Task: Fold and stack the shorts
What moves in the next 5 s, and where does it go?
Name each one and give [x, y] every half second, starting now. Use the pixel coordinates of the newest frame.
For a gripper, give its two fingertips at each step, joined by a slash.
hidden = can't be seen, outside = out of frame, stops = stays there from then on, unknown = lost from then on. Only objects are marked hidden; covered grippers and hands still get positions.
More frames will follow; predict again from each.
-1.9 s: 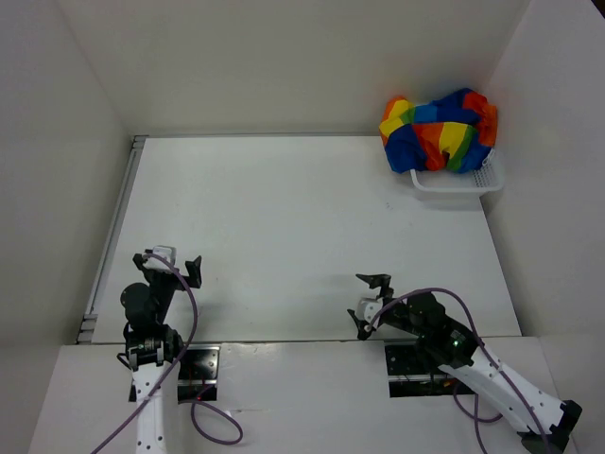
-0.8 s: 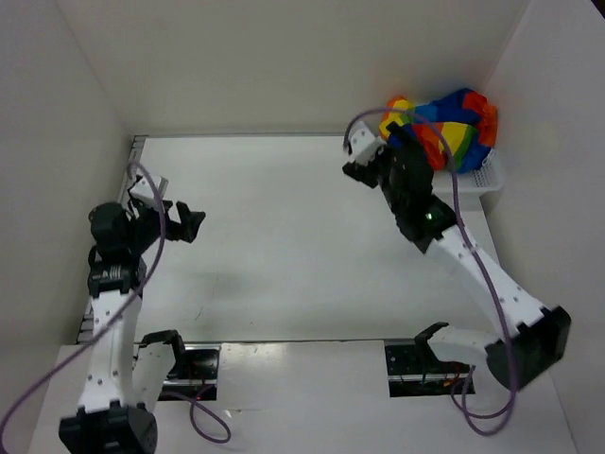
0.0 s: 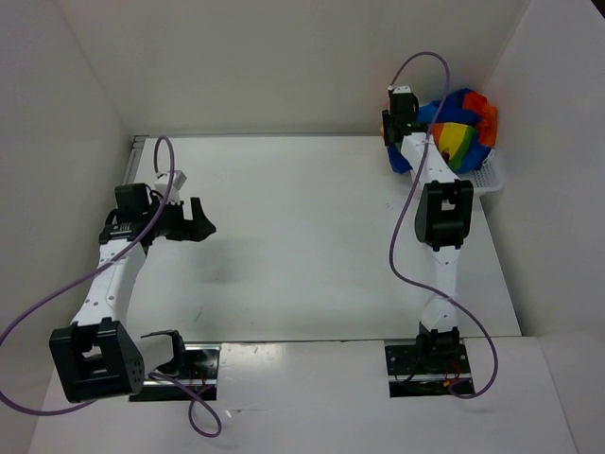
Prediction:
rainbow striped shorts: [440, 131] [440, 131] [434, 124] [341, 185] [283, 223] [282, 221] [282, 219] [283, 219] [271, 208] [271, 175] [331, 168]
robot's left gripper: [190, 225]/[215, 228] [191, 230]/[215, 232] [190, 222]/[215, 226] [181, 204]/[209, 211] [163, 205]/[194, 209] [192, 233]/[219, 238] [202, 225]/[216, 228] [215, 226]/[215, 226] [207, 224]/[207, 224] [136, 133]/[136, 133] [137, 145]/[148, 147]
robot's right gripper: [393, 139]/[406, 137] [407, 129]/[410, 129] [424, 79]/[424, 79] [289, 29]/[328, 17] [276, 190]/[303, 169] [318, 253]/[334, 225] [306, 282]/[315, 250] [304, 283]/[317, 260] [309, 252]/[309, 252] [335, 119]/[335, 119] [360, 80]/[360, 80]

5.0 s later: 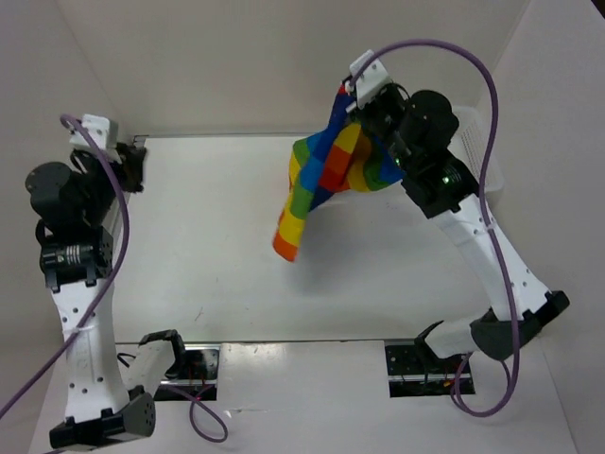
rainbow striped shorts: [332, 168] [334, 210] [310, 199] [299, 194] [298, 194] [299, 191] [280, 167] [247, 141] [225, 147] [237, 157] [259, 174]
robot's left gripper: [137, 145]/[149, 147] [214, 220]/[237, 231] [230, 231]/[252, 243] [233, 224]/[256, 235] [258, 248]/[277, 262] [265, 257]/[266, 258] [236, 220]/[236, 220] [118, 108]/[118, 108] [75, 77]/[75, 77] [142, 48]/[142, 48] [187, 96]/[187, 96]
robot's right gripper: [360, 81]/[360, 81] [333, 148]/[333, 148] [275, 129]/[275, 129] [271, 131]/[271, 131] [271, 130]/[271, 130] [271, 123]/[271, 123] [287, 109]/[287, 109] [317, 72]/[317, 72] [322, 76]/[322, 76] [323, 70]/[323, 70] [323, 123]/[323, 122]

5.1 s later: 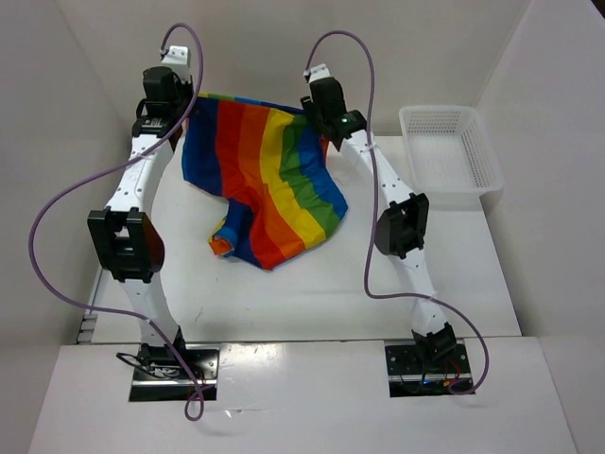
rainbow striped shorts: [263, 178] [265, 186] [265, 188] [265, 187] [261, 184] [248, 184] [236, 175] [232, 171] [244, 171] [250, 195] [255, 209]
robot's left gripper: [187, 96]/[187, 96] [185, 120]/[218, 125] [205, 215]/[232, 220] [216, 226]/[233, 229] [203, 212]/[203, 212] [171, 160]/[200, 162] [216, 235]/[243, 250] [196, 214]/[224, 221] [167, 188]/[192, 188] [174, 247]/[205, 254] [182, 277]/[212, 287]
robot's right gripper: [318, 122]/[336, 116] [324, 145]/[353, 135] [339, 206]/[362, 204] [334, 208]/[355, 208] [340, 204]/[340, 204] [320, 199]/[320, 199] [300, 168]/[300, 168] [298, 169]/[298, 169] [315, 170]/[315, 170] [333, 204]/[333, 204] [345, 233]/[364, 213]

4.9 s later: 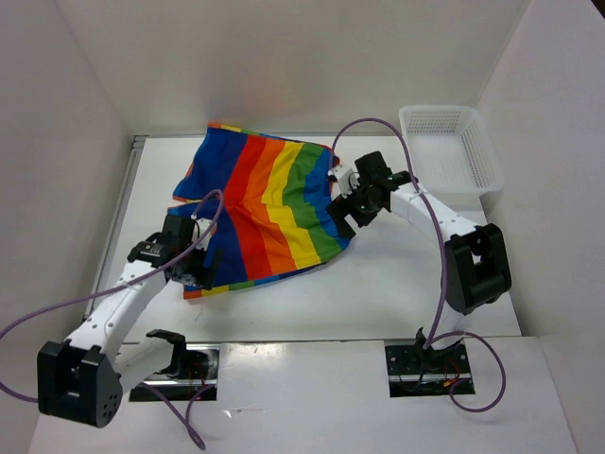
rainbow striped shorts: [255, 209] [255, 209] [255, 209] [254, 204] [261, 207] [264, 223] [269, 232] [273, 234] [274, 235] [268, 220] [265, 210]
robot's left gripper: [181, 275]/[211, 284] [176, 300]/[205, 314] [194, 302]/[194, 302] [199, 287]/[199, 287] [188, 238]/[188, 238] [198, 151]/[198, 151] [242, 157]/[242, 157] [223, 150]/[250, 156] [194, 210]/[221, 214] [195, 219]/[202, 220] [180, 232]/[196, 233]
robot's right gripper: [341, 235]/[360, 216] [345, 251]/[349, 220] [345, 252]/[345, 224] [343, 247]/[342, 235] [316, 254]/[316, 254] [330, 239]/[330, 239] [346, 249]/[346, 249] [364, 249]/[381, 232] [352, 253]/[369, 239] [348, 241]/[348, 241] [330, 184]/[355, 172]

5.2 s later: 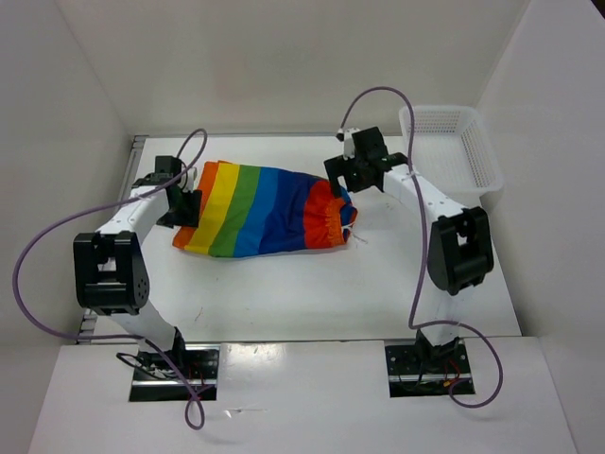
rainbow striped shorts: [265, 210] [263, 210] [264, 210] [272, 209] [275, 212] [276, 214] [277, 211] [281, 212] [282, 213] [295, 213] [314, 211]
robot's left gripper: [174, 226]/[195, 228] [179, 217]/[202, 218] [188, 221]/[198, 221] [185, 226]/[199, 227] [230, 200]/[247, 206] [235, 250]/[250, 257] [234, 219]/[251, 227] [271, 196]/[288, 204] [283, 190]/[300, 199] [235, 181]/[257, 189] [232, 212]/[253, 218]
robot's right gripper: [332, 192]/[359, 183] [325, 222]/[352, 223] [340, 231]/[341, 231] [350, 222]/[350, 222] [353, 221]/[353, 221] [355, 217]/[355, 216] [357, 215]/[357, 215] [359, 211]/[359, 211] [360, 213]/[360, 213] [373, 206]/[373, 206] [394, 201]/[394, 200]

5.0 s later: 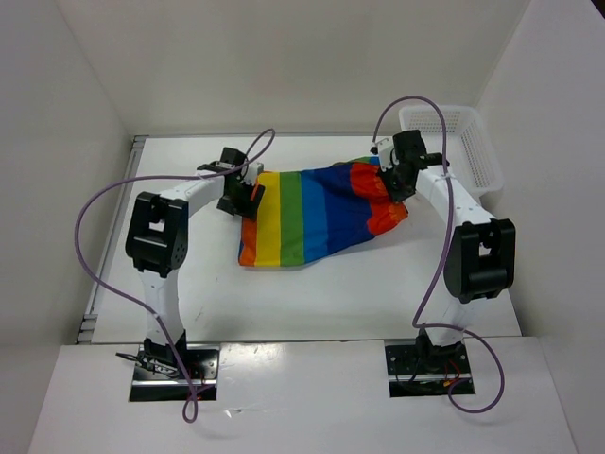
rainbow striped shorts: [316, 211] [321, 205] [302, 211] [284, 214] [265, 216] [262, 215] [262, 215] [262, 215] [259, 214] [248, 213] [246, 214]
robot's left gripper: [235, 214]/[254, 220] [272, 215]/[274, 215] [276, 215]/[278, 216] [239, 212]/[243, 213] [240, 208]/[242, 208] [224, 203]/[236, 205] [197, 192]/[218, 193] [237, 212]/[262, 219] [242, 222]/[242, 222] [221, 225]/[221, 225] [217, 224]/[217, 224]
robot's right gripper: [394, 200]/[395, 200] [389, 188]/[389, 188] [327, 185]/[327, 185] [293, 197]/[293, 197] [270, 196]/[271, 196] [235, 210]/[258, 193] [253, 204]/[273, 183] [297, 238]/[317, 220] [290, 251]/[311, 236] [279, 252]/[300, 240] [276, 250]/[282, 247]

